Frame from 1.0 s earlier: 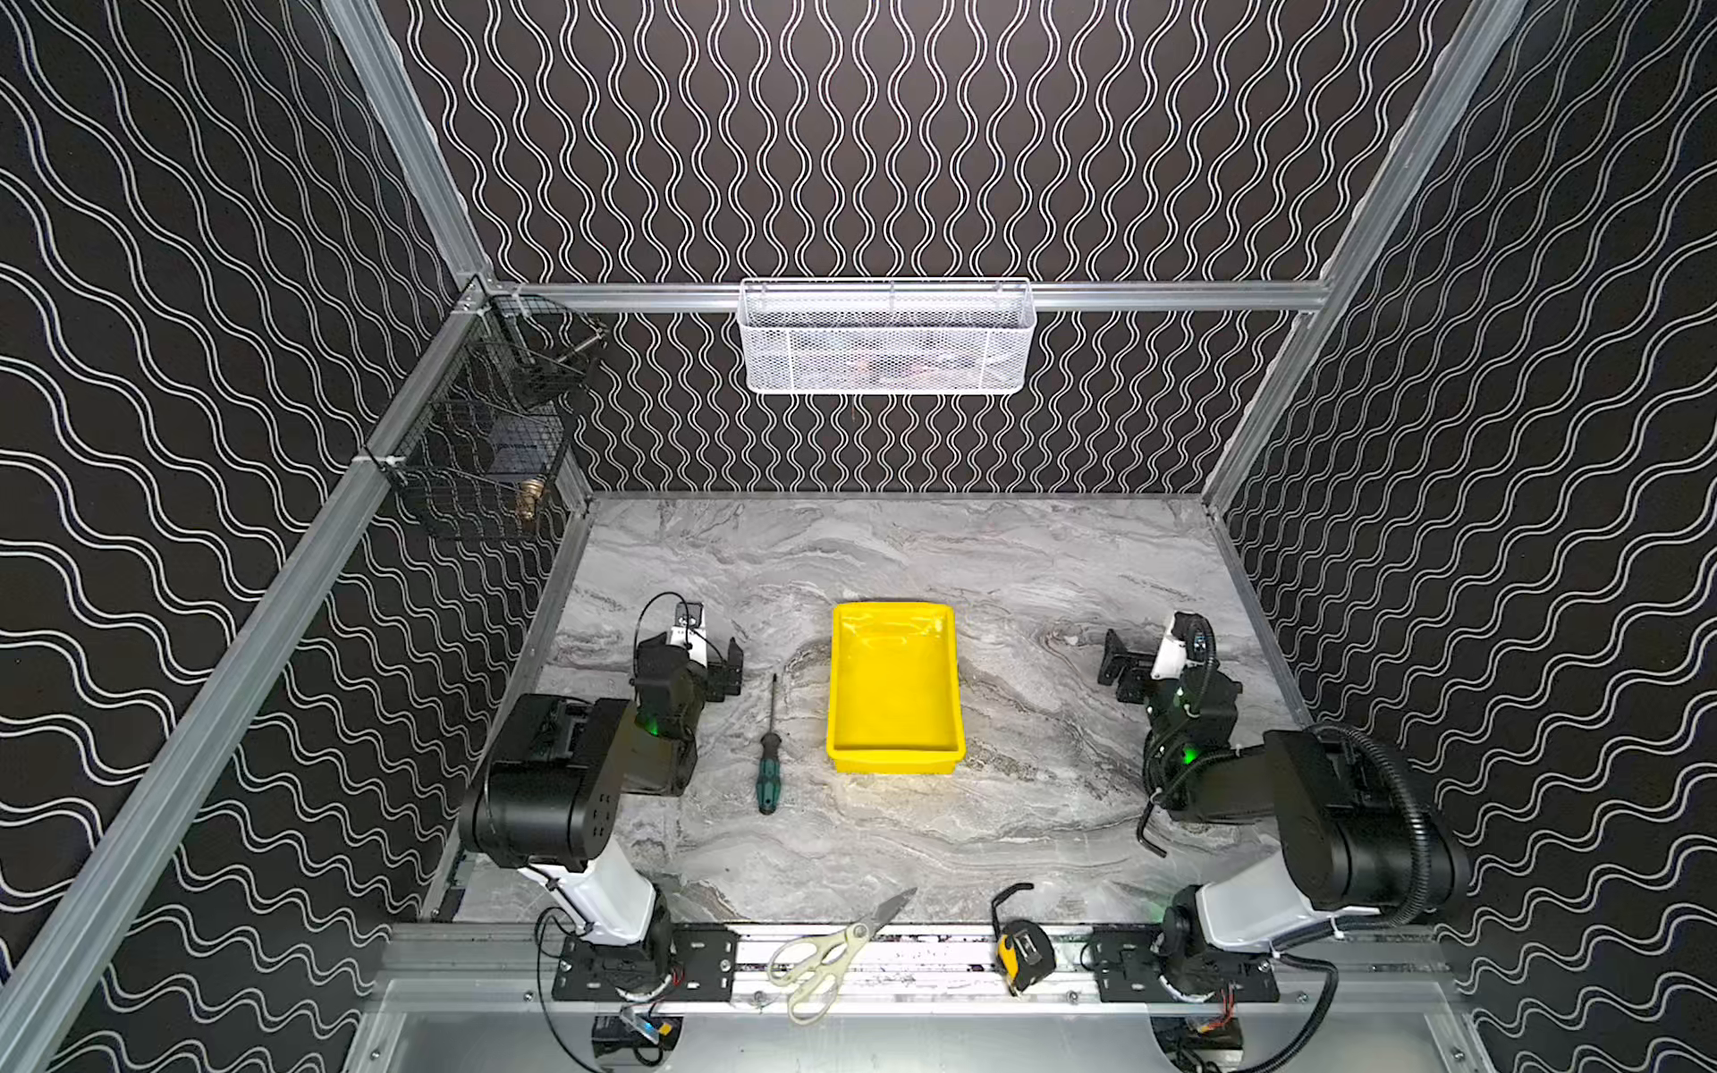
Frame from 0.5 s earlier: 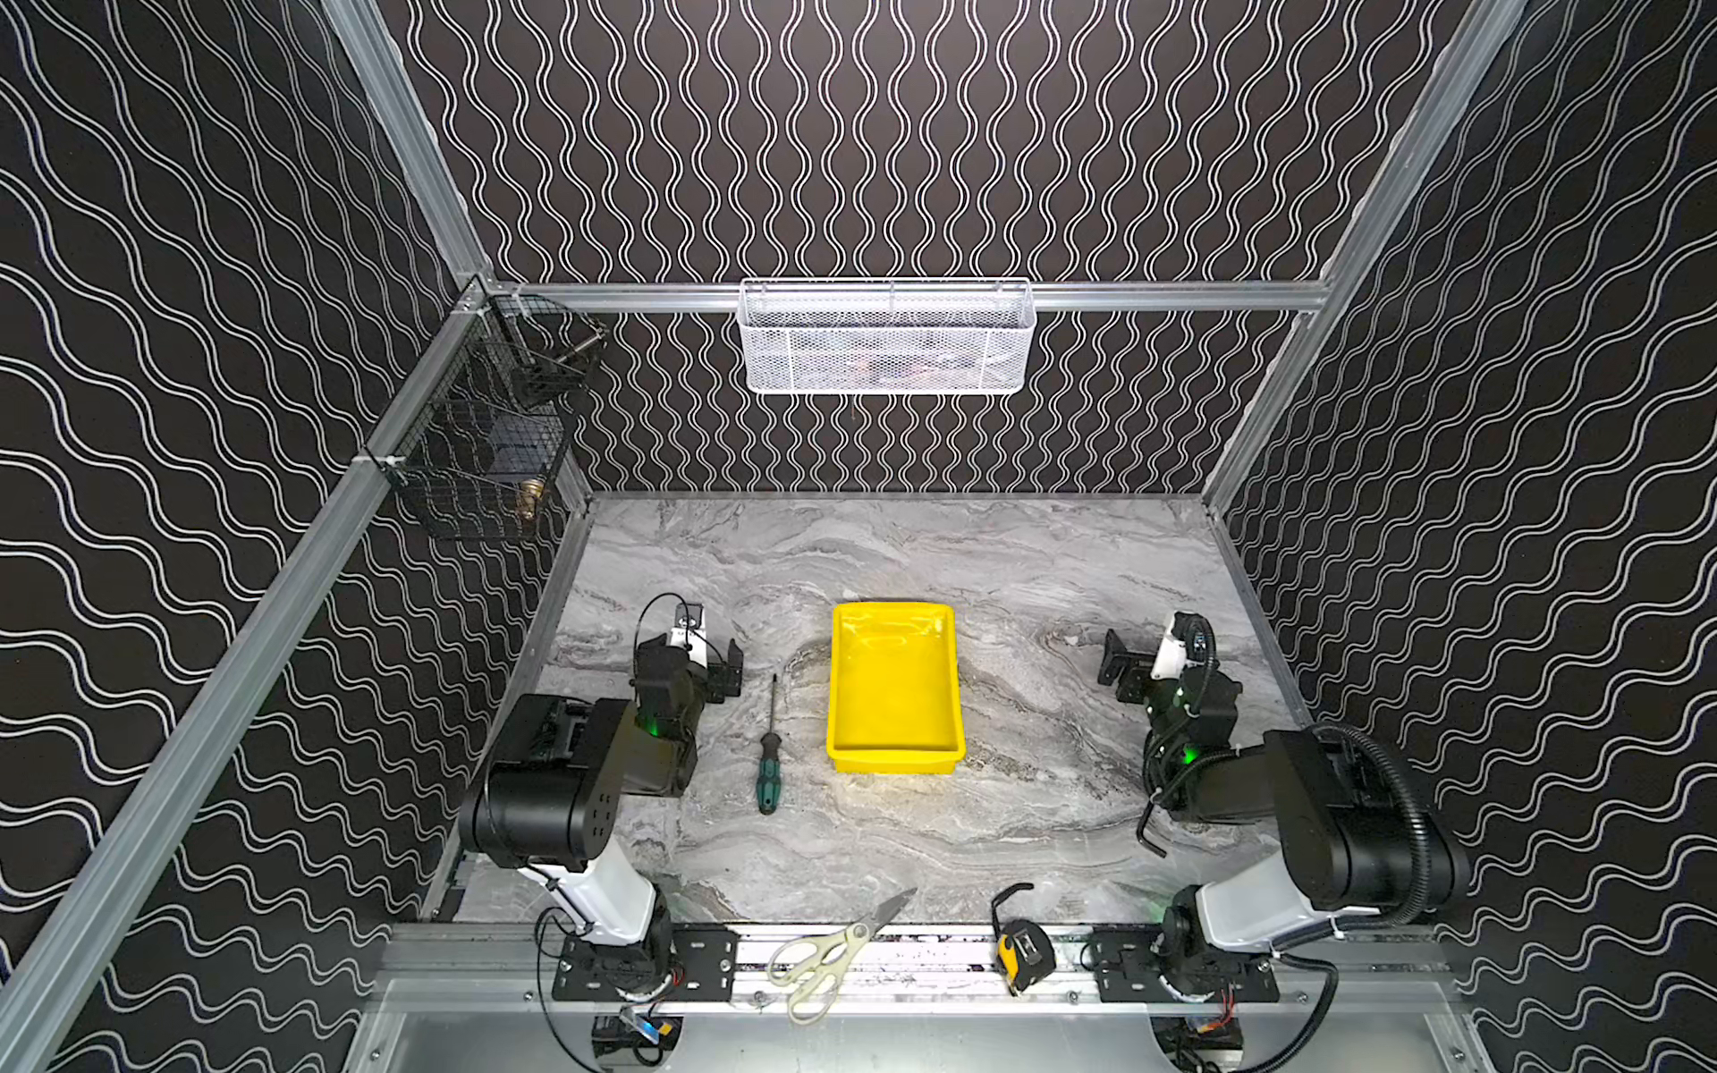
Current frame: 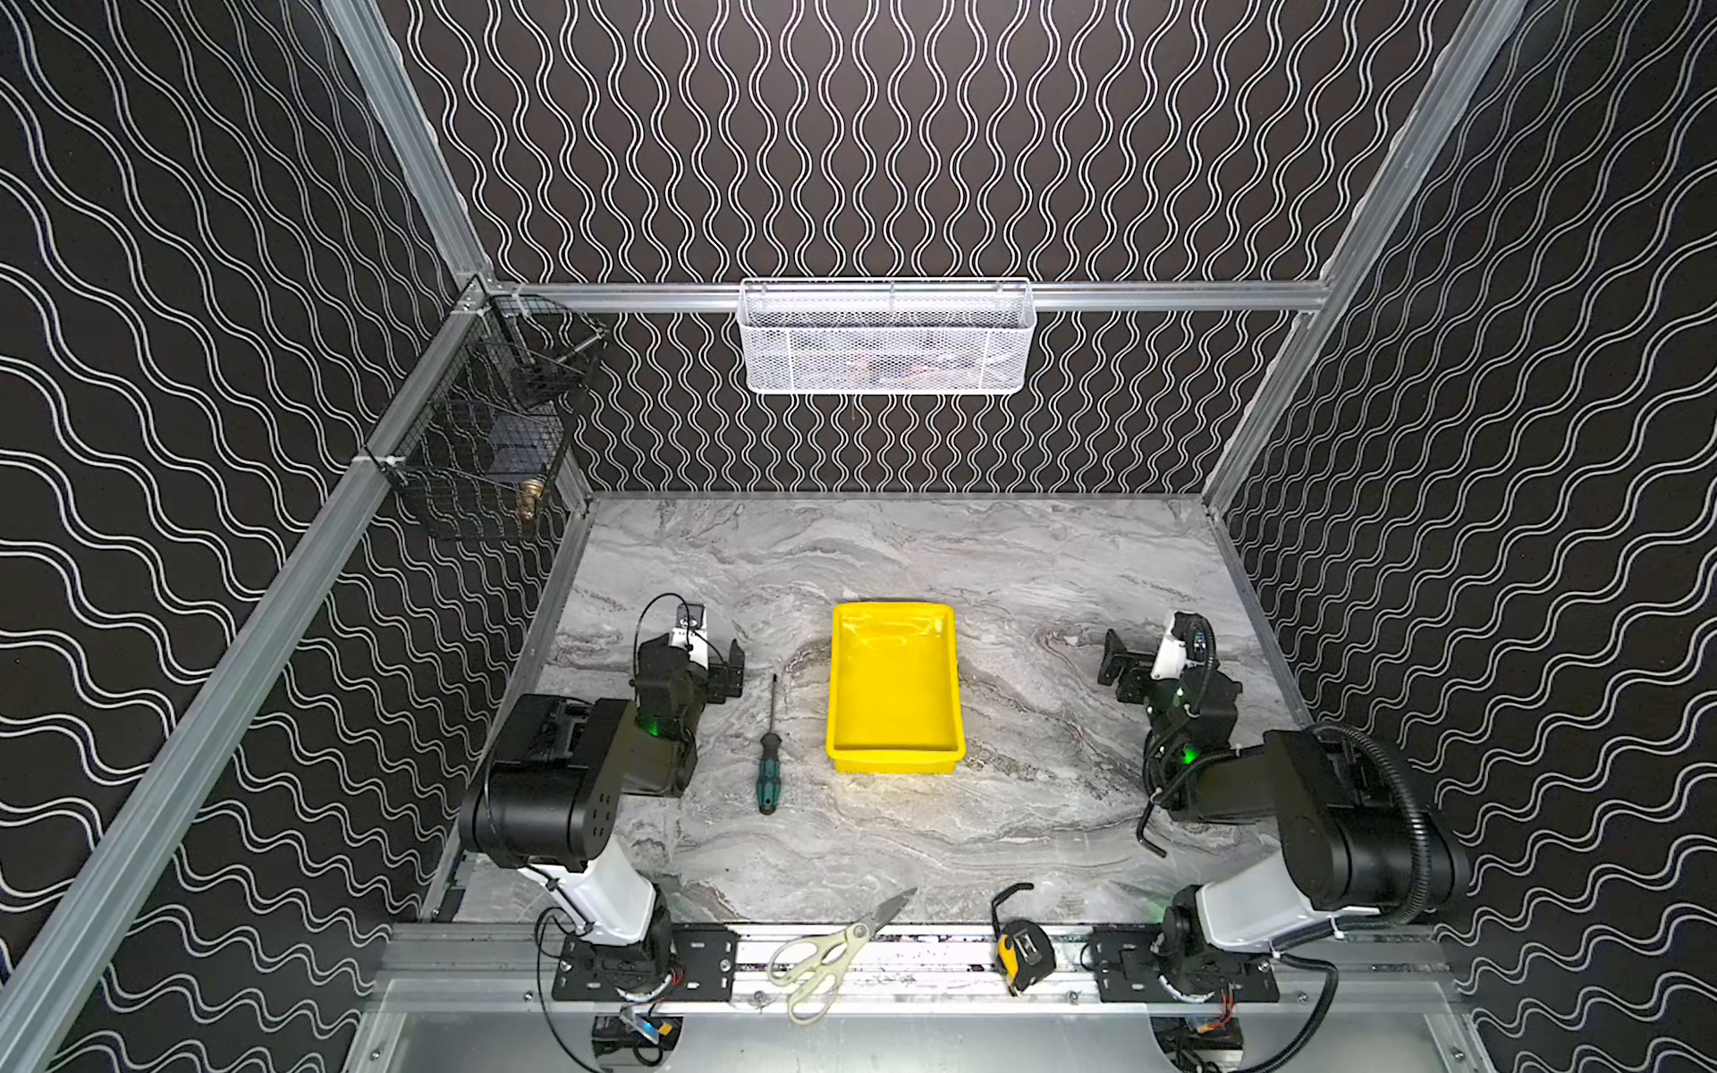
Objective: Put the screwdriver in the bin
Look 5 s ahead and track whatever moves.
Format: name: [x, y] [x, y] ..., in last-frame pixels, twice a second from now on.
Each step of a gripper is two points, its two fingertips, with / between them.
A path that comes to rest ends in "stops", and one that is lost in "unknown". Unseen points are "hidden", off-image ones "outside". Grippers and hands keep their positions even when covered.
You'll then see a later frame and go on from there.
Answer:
green-handled screwdriver: [770, 751] [770, 751] [770, 751] [770, 751] [770, 751] [770, 751] [764, 751] [759, 751] [761, 740] [810, 693] [867, 680]
left gripper: [735, 641]/[738, 689] [730, 639]/[733, 687] [707, 571]/[723, 619] [742, 665]/[752, 716] [779, 714]/[784, 760] [751, 783]/[791, 778] [747, 780]/[779, 778] [743, 778]/[770, 778] [745, 767]/[772, 767] [792, 718]/[819, 720] [846, 703]/[873, 707]
right gripper: [1111, 633]/[1100, 679] [1111, 633]/[1100, 679] [1132, 568]/[1121, 616] [1079, 593]/[1087, 634] [1061, 610]/[1077, 648] [1052, 617]/[1070, 652] stops

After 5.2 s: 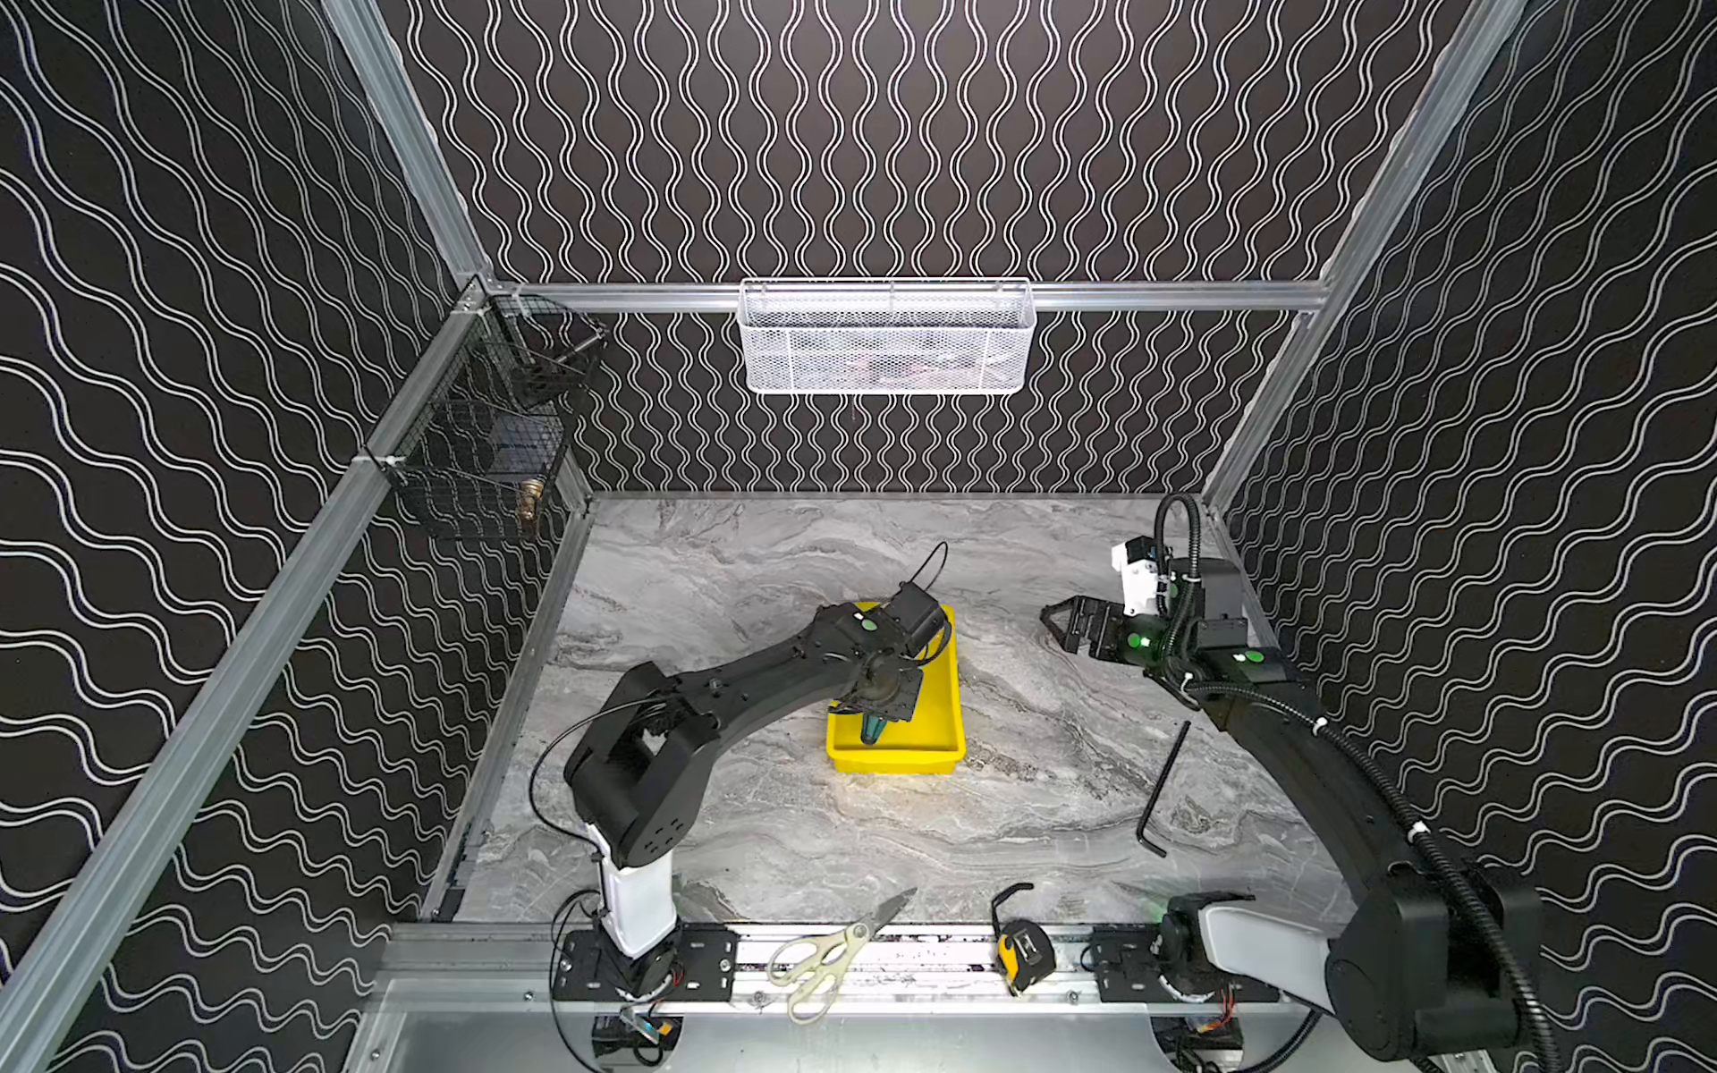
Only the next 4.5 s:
left gripper: [867, 708]/[893, 714] [870, 717]/[897, 723] [872, 722]/[899, 727] [875, 712]/[914, 720] [871, 653]/[891, 678] [812, 599]/[808, 649] [750, 628]/[750, 680] [723, 659]/[724, 710] [722, 657]/[722, 711] [727, 646]/[727, 697]
right gripper: [1041, 614]/[1065, 649] [1038, 614]/[1065, 649] [1038, 614]/[1065, 649] [1040, 613]/[1066, 648] [1062, 579]/[1082, 622] [1098, 540]/[1108, 591] [1105, 581]/[1107, 631] [1099, 637]/[1095, 687] [1105, 649]/[1095, 703] [1113, 634]/[1100, 684]

